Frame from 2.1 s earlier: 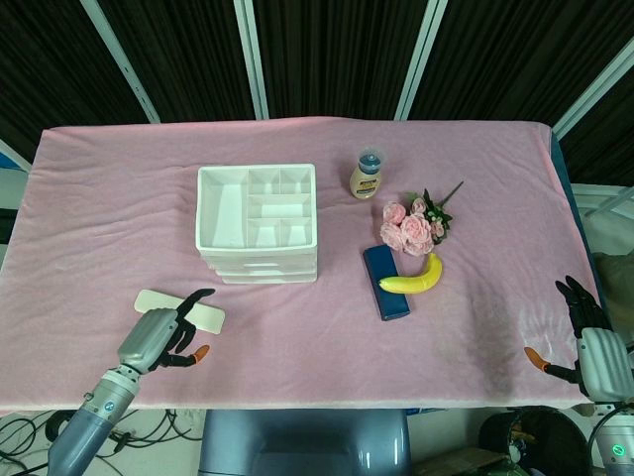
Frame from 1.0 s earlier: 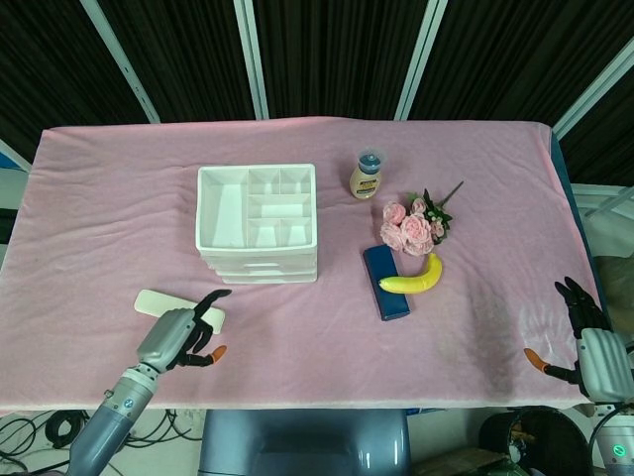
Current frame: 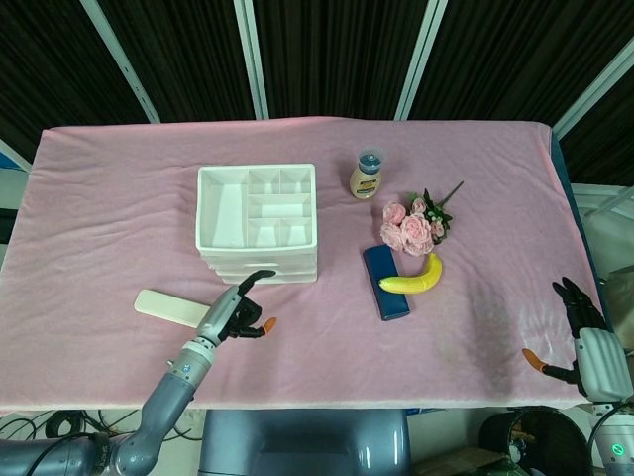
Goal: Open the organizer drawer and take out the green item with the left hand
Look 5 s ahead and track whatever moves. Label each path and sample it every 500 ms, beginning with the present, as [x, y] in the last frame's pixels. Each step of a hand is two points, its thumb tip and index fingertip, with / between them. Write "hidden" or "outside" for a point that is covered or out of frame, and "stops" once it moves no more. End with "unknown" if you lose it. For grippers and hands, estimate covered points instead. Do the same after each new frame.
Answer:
clear plastic drawer: [259, 231] [259, 231] [259, 231] [259, 231] [260, 231] [261, 235] [260, 238] [260, 238] [260, 238] [260, 238] [259, 246]
left robot hand: [275, 318]/[275, 273] [281, 313]/[280, 267] [277, 312]/[273, 266] [281, 310]/[277, 264] [286, 310]/[282, 264] [286, 315]/[284, 269] [280, 321]/[282, 277] [258, 317]/[266, 273] [227, 297]/[237, 260] [219, 295]/[228, 259] [215, 296]/[220, 270]

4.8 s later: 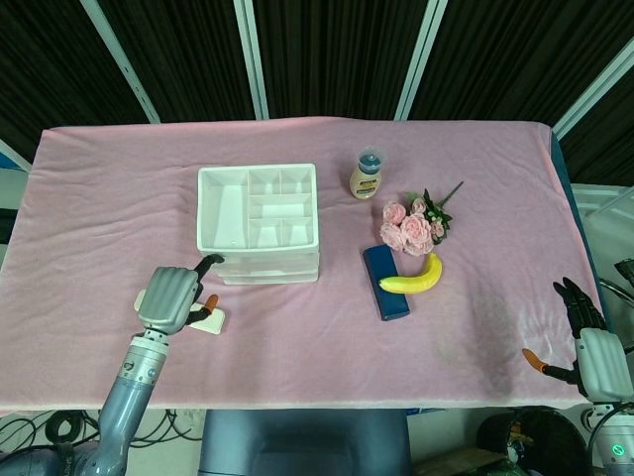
clear plastic drawer: [260, 238] [259, 258] [258, 269] [258, 283] [255, 290] stops
green circuit board: hidden [256, 265] [255, 274] [254, 288] [251, 295] stops
small teal clip: hidden [225, 257] [223, 265] [221, 280] [218, 285] [218, 285] [218, 285] hidden hidden hidden hidden
left robot hand: [216, 296]/[223, 261] [214, 297]/[215, 283] [211, 307]/[213, 295] [208, 320]/[208, 311] [200, 321]/[205, 303] [203, 329]/[215, 273] [210, 309]/[234, 263] [218, 302]/[251, 264] [234, 306]/[264, 275] [242, 307]/[270, 277] [247, 307]/[274, 282]

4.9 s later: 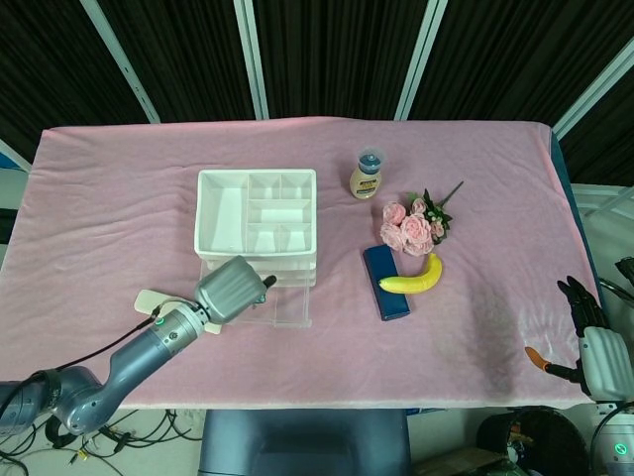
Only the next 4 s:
green circuit board: [251, 295] hidden hidden hidden [140, 265] [125, 292] [149, 301] [155, 301] [155, 301]
left robot hand: [247, 307]/[274, 281] [248, 307]/[272, 286] [246, 303]/[272, 281] [185, 285]/[207, 255] [133, 280]/[152, 246] [121, 307]/[135, 275] [143, 317]/[159, 278] [134, 320]/[144, 266] [111, 323]/[113, 259]

